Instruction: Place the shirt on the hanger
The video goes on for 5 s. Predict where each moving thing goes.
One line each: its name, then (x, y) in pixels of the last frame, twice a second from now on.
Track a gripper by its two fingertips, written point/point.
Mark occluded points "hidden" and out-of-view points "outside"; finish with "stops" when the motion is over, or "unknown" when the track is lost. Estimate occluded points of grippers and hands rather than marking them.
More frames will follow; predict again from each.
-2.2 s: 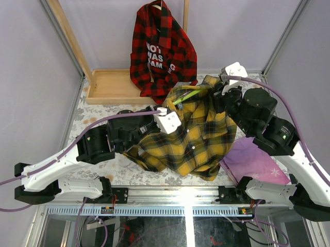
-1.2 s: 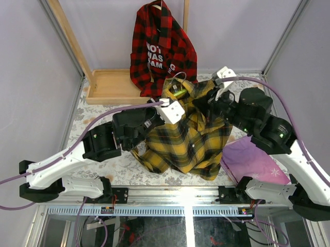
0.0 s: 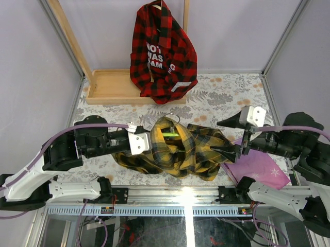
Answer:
green hanger: (171, 140) (171, 141) (170, 141) (170, 140) (165, 142) (164, 143) stops
left gripper: (162, 139)/(162, 143) (163, 140)/(163, 143) (163, 139)/(163, 142) (162, 138)/(162, 141) (156, 140)/(156, 143) (156, 141)/(156, 144) stops
right gripper: (217, 123)/(210, 148) (216, 131)/(212, 150) (216, 135)/(214, 148) (217, 138)/(217, 145) (218, 138)/(216, 148) (217, 139)/(216, 149) (217, 138)/(213, 151) (218, 142)/(216, 147) (215, 143)/(214, 147) (215, 140)/(215, 143) (217, 134)/(217, 138)

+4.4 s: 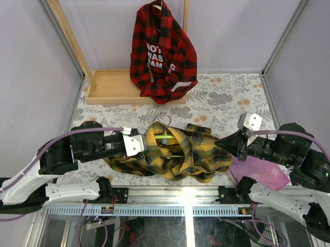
yellow plaid shirt: (171, 153) (172, 153) (172, 154) (172, 154) (171, 154) (170, 154) (171, 150) (165, 124) (150, 76) (143, 93) (139, 89)
green hanger: (166, 143) (167, 144) (166, 145) (167, 145) (166, 146) (166, 146) (166, 134) (151, 86) (144, 27) (128, 45) (120, 37)
left gripper: (157, 142)/(157, 145) (158, 143)/(158, 146) (157, 144)/(157, 147) (158, 144)/(158, 147) (157, 144)/(157, 147) (157, 144)/(157, 147) (141, 123)/(147, 150) (120, 119)/(140, 134) (117, 121)/(137, 132) (123, 129)/(141, 138) (126, 134)/(143, 143)
right gripper: (215, 142)/(215, 144) (218, 134)/(218, 137) (213, 130)/(207, 148) (203, 135)/(201, 153) (200, 140)/(198, 157) (198, 151)/(196, 155) (196, 140)/(195, 143) (180, 96)/(179, 99) (178, 49)/(177, 52) (155, 58)/(155, 61) (147, 53)/(146, 56)

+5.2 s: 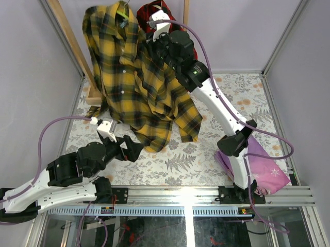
green hanger: (120, 23) (132, 15) (138, 16) stops
left gripper: (127, 135)/(144, 145) (124, 136)/(143, 145) (124, 135)/(143, 145) (124, 130)/(149, 137) (135, 123)/(166, 128) (131, 114)/(158, 119) (109, 102)/(128, 109) (86, 90)/(98, 99) (85, 87)/(96, 99) (84, 88)/(93, 99) (83, 91)/(89, 98)
right gripper: (148, 44)/(147, 47) (154, 36)/(154, 40) (155, 36)/(154, 46) (168, 54)/(170, 69) (191, 92)/(193, 114) (200, 115)/(199, 139) (197, 120)/(196, 144) (195, 125)/(193, 148) (192, 126)/(191, 149) stops

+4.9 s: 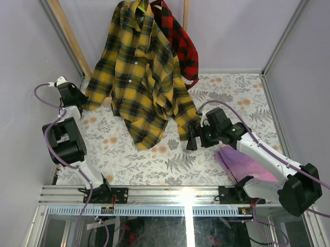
yellow plaid shirt: (142, 79) (142, 79) (142, 79) (142, 79) (143, 79) (148, 80) (148, 80) (148, 80) (148, 80) (148, 79) (149, 76)
left gripper: (84, 94)/(88, 98) (80, 83)/(93, 97) (82, 89)/(93, 101) (88, 100)/(90, 102) (92, 90)/(94, 92) (118, 74)/(120, 78) (112, 68)/(120, 82) (105, 68)/(119, 86) (137, 101)/(146, 118) (141, 117)/(145, 120) (133, 110)/(135, 109)

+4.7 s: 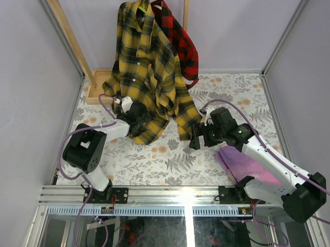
yellow plaid shirt: (148, 79) (149, 74) (150, 69) (150, 67) (150, 67) (150, 67) stops
left gripper: (143, 122)/(145, 120) (127, 102)/(129, 102) (120, 82)/(122, 84) (120, 74)/(122, 76) (110, 63)/(119, 77) (106, 70)/(121, 88) (120, 98)/(136, 111) (119, 109)/(136, 122) (119, 110)/(136, 123) (126, 119)/(145, 130) (134, 130)/(156, 138)
right gripper: (193, 126)/(192, 148) (194, 126)/(192, 149) (195, 126)/(193, 149) (195, 125)/(193, 149) (197, 121)/(196, 145) (197, 114)/(197, 138) (188, 115)/(188, 137) (186, 116)/(187, 135) (184, 124)/(184, 131) (188, 125)/(189, 134) (194, 124)/(194, 140)

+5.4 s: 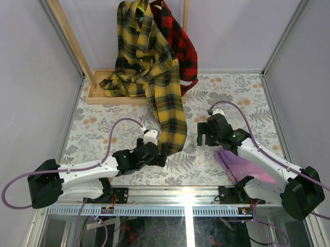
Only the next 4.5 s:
yellow plaid shirt: (148, 70) (148, 70) (148, 70) (146, 67) (142, 62) (141, 56) (140, 54) (140, 54) (141, 56) (140, 57)
left gripper: (140, 139)/(164, 145) (145, 139)/(167, 147) (158, 146)/(168, 150) (150, 136)/(152, 138) (124, 112)/(126, 115) (113, 81)/(115, 84) (115, 81)/(117, 84) (112, 72)/(118, 81) (112, 63)/(122, 80) (127, 70)/(149, 77)
right gripper: (199, 123)/(199, 145) (198, 126)/(198, 148) (197, 127)/(197, 149) (197, 126)/(196, 149) (197, 126)/(196, 148) (198, 128)/(197, 150) (198, 128)/(197, 151) (199, 128)/(197, 150) (201, 128)/(199, 151) (204, 128)/(200, 151)

